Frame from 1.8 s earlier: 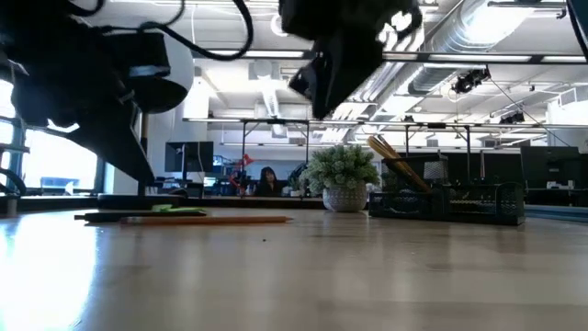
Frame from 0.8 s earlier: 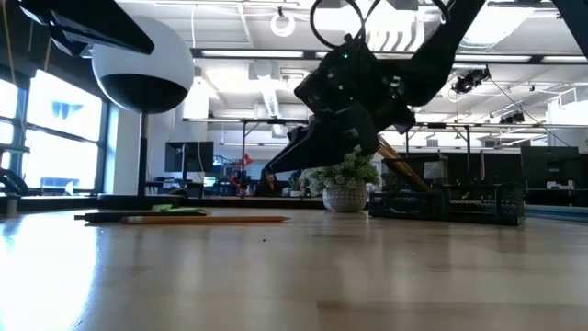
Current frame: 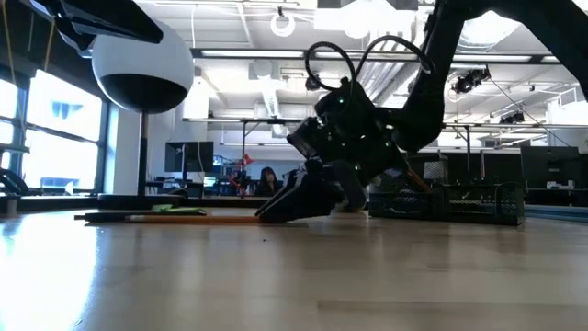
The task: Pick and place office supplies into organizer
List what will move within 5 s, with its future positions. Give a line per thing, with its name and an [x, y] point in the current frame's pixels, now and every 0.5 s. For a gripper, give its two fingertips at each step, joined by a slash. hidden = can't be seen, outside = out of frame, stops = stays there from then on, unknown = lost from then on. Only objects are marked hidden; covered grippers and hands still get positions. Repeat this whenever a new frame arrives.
orange pencil: [207, 220] [207, 220] [207, 220] [234, 124] [268, 23] hidden hidden hidden hidden hidden hidden
robot's left gripper: [165, 39]/[165, 39] [165, 39]/[165, 39] [165, 39]/[165, 39] [164, 40]/[164, 40] [176, 20]/[176, 20] [231, 38]/[243, 26] outside outside outside outside outside
robot's right gripper: [261, 218]/[257, 217] [256, 227]/[253, 225] [253, 224]/[252, 224] [265, 131]/[265, 131] [311, 10]/[311, 11] outside outside outside outside outside [300, 32]/[297, 43]

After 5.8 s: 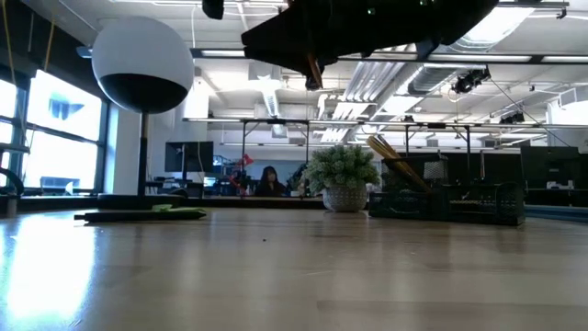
orange pencil: [300, 31] [299, 32] [293, 46] [282, 66] [280, 79] [283, 86] [291, 79] [335, 67] [393, 81] [414, 111] [410, 142]
robot's left gripper: outside outside [293, 1]/[294, 1] [296, 9]/[296, 8] [296, 31]/[296, 31] [297, 30]/[297, 29] [291, 39]/[295, 34] [270, 35]/[278, 25] [269, 19]/[273, 12] outside outside
robot's right gripper: [244, 39]/[246, 50] [238, 23]/[240, 34] [249, 55]/[250, 63] [259, 45]/[259, 52] [259, 47]/[260, 54] [265, 65]/[265, 66] [269, 73]/[269, 73] [322, 78]/[322, 78] [386, 77]/[386, 77] [406, 117]/[406, 118] [402, 141]/[404, 142]

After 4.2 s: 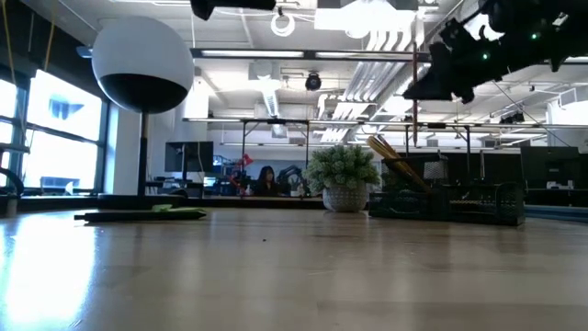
orange pencil: [414, 94] [414, 123] [408, 154] stops
robot's left gripper: [275, 8]/[279, 2] outside outside outside outside [265, 52]/[269, 48] [241, 99]/[244, 96] [277, 76]/[281, 70] [298, 57]/[303, 51] [258, 57]/[261, 51] [204, 171]/[210, 169]
robot's right gripper: [403, 95]/[403, 95] [404, 127]/[405, 128] [401, 147]/[404, 148] [401, 148]/[407, 150] [396, 139]/[400, 140] [390, 103]/[392, 108] [392, 61]/[387, 68] [380, 37]/[376, 43] [365, 31]/[360, 37] [341, 66]/[338, 72] [339, 69]/[336, 75]

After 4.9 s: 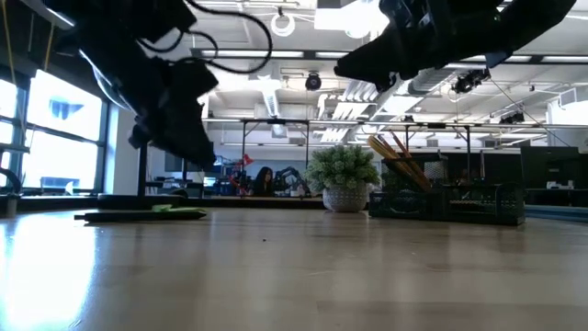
blue eraser: hidden hidden hidden hidden [250, 146] [283, 98] [297, 38] [289, 17] [288, 19] [294, 32] [303, 50]
robot's left gripper: [208, 162]/[214, 160] [183, 186]/[190, 185] [179, 212]/[186, 213] [189, 214]/[195, 216] [214, 196]/[215, 196] [302, 99]/[302, 99] [328, 27]/[328, 26] [297, 5]/[297, 4] [300, 13]/[300, 12] [300, 16]/[300, 15] [320, 21]/[320, 20]
robot's right gripper: [337, 63]/[334, 69] [346, 76]/[343, 82] [345, 81]/[343, 87] [346, 83]/[343, 88] [348, 90]/[345, 95] [353, 81]/[349, 87] [357, 76]/[352, 82] [333, 43]/[330, 52] [303, 35]/[302, 45] [291, 25]/[289, 36] [288, 40]/[287, 47]

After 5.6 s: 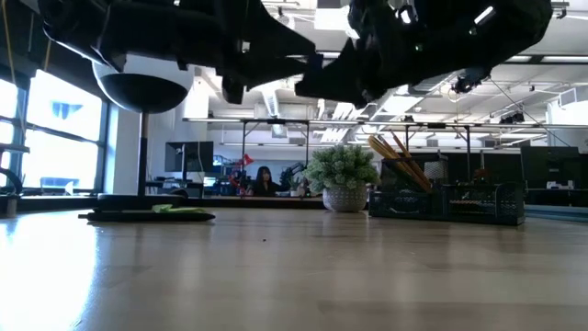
blue eraser: [313, 72] [380, 115] [399, 132] [402, 135] [404, 191] [404, 205] stops
robot's left gripper: [309, 66]/[316, 51] [284, 63]/[295, 45] [285, 63]/[293, 49] [285, 63]/[293, 50] [285, 64]/[293, 50] [262, 99]/[268, 90] [194, 157]/[196, 157] [167, 196]/[165, 204] [165, 204]/[164, 211] [165, 219]/[165, 224] [184, 214]/[183, 216]
robot's right gripper: [295, 87]/[295, 88] [381, 131]/[381, 131] [401, 150]/[402, 150] [402, 152]/[403, 151] [404, 155]/[410, 153] [373, 129]/[375, 131] [350, 140]/[351, 142] stops

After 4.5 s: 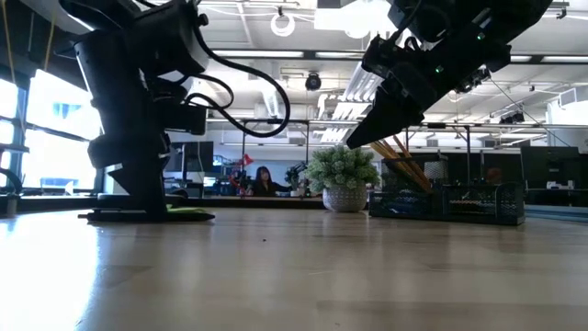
black pen: [147, 217] [158, 216] [167, 217] [169, 217] [169, 217] [182, 207] [199, 195] [263, 162] [340, 124] [402, 106] [398, 134]
robot's left gripper: [165, 219]/[165, 224] [184, 214]/[183, 216] [213, 164]/[212, 164] [224, 94]/[224, 94] [206, 37]/[206, 37] [210, 34]/[210, 34] [210, 32]/[210, 32] outside outside outside outside
robot's right gripper: [347, 144]/[348, 146] [347, 144]/[347, 145] [344, 136]/[343, 140] [277, 138]/[277, 142] [214, 172]/[216, 173] [211, 222]/[212, 221] [234, 221]/[235, 220] [323, 124]/[323, 124] [405, 60]/[405, 61] [419, 111]/[420, 111] [415, 139]/[417, 140]

